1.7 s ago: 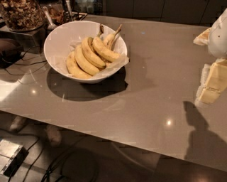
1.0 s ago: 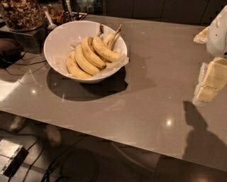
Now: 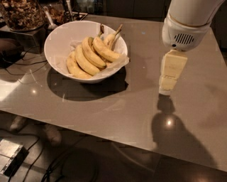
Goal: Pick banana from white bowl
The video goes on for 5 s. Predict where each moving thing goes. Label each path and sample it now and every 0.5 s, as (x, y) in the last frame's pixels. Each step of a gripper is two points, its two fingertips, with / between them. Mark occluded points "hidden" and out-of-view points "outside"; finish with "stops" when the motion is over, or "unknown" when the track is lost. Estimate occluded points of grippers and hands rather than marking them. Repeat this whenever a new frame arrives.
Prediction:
robot gripper with yellow fingers: (164, 93)/(168, 40) (151, 83)/(156, 36) (138, 73)/(145, 31) (125, 65)/(133, 29) (112, 61)/(121, 30) (106, 59)/(115, 33) (104, 56)/(113, 36) (101, 55)/(110, 39) (99, 56)/(109, 43) (100, 57)/(109, 46) (101, 58)/(110, 48)

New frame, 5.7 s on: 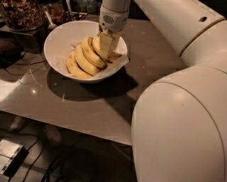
yellow banana: (105, 50) (105, 50) (105, 50) (105, 48) (105, 45) (106, 42) (108, 41) (109, 41) (114, 39) (125, 42) (137, 47)
robot gripper with yellow fingers: (104, 59)/(111, 50) (104, 59)/(111, 51) (104, 60)/(111, 52) (104, 57)/(110, 49) (106, 53)/(109, 45) (107, 49)/(108, 41) (110, 48)/(110, 39) (113, 49)/(113, 39) (120, 48)/(119, 37) (130, 51)/(129, 40) (142, 56)/(140, 46)

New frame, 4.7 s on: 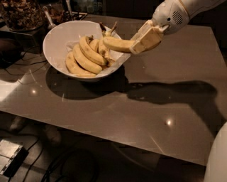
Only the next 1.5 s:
yellow banana: (128, 43) (141, 49) (154, 56) (163, 60)
robot gripper with yellow fingers: (134, 52)/(132, 42) (146, 58)/(145, 48) (159, 65)/(157, 54) (168, 69)/(166, 58)

